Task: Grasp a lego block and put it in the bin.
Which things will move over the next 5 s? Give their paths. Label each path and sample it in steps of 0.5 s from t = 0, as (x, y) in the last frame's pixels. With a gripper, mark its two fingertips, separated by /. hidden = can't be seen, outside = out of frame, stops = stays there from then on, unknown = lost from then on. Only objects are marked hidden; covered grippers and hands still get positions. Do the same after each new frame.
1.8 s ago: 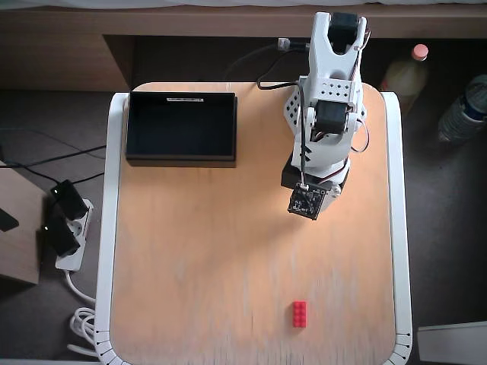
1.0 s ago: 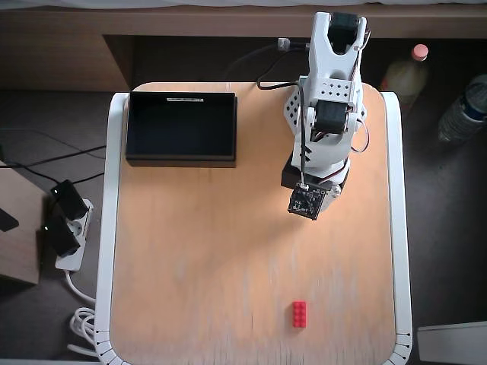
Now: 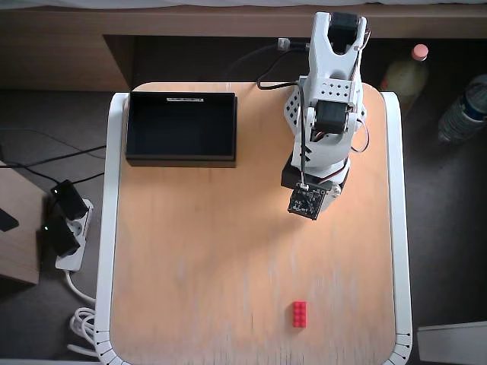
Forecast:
white robot gripper: (307, 208)/(314, 210) (307, 208)/(314, 210) (307, 208)/(314, 210) (307, 208)/(314, 210) (308, 213)/(316, 213) (307, 218)/(321, 218) (305, 224)/(325, 225) (301, 239)/(325, 241) (296, 260)/(322, 264) (292, 278)/(318, 283) (289, 295)/(315, 301)

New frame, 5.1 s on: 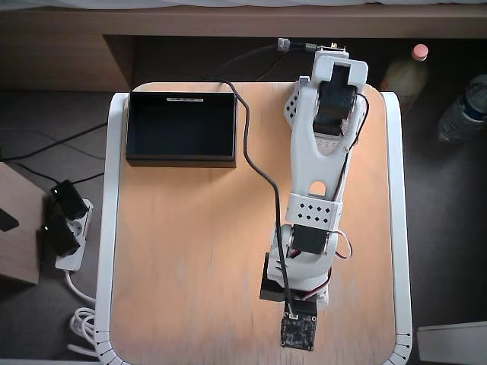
red lego block: hidden hidden hidden hidden hidden hidden hidden (202, 178) (186, 129) (182, 121) (174, 121)
white robot gripper: (289, 299)/(314, 304) (289, 307)/(314, 313) (290, 312)/(307, 315) (284, 310)/(300, 313) (278, 308)/(294, 312) (260, 280)/(274, 286) (231, 233)/(244, 242) (200, 169)/(210, 183) (187, 121)/(193, 136) (183, 112)/(189, 128) (176, 112)/(181, 128)

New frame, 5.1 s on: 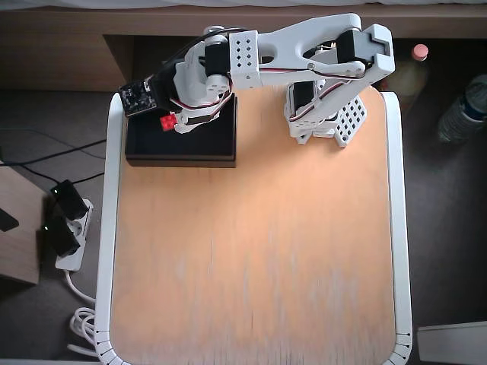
white robot gripper: (174, 113)/(179, 129) (174, 112)/(179, 135) (172, 120)/(177, 149) (167, 142)/(174, 163) (221, 222)/(228, 226) (284, 236)/(294, 237) (291, 236)/(301, 236) (298, 235)/(307, 236) (304, 235)/(312, 235) (307, 229)/(314, 229) (310, 215)/(317, 216)

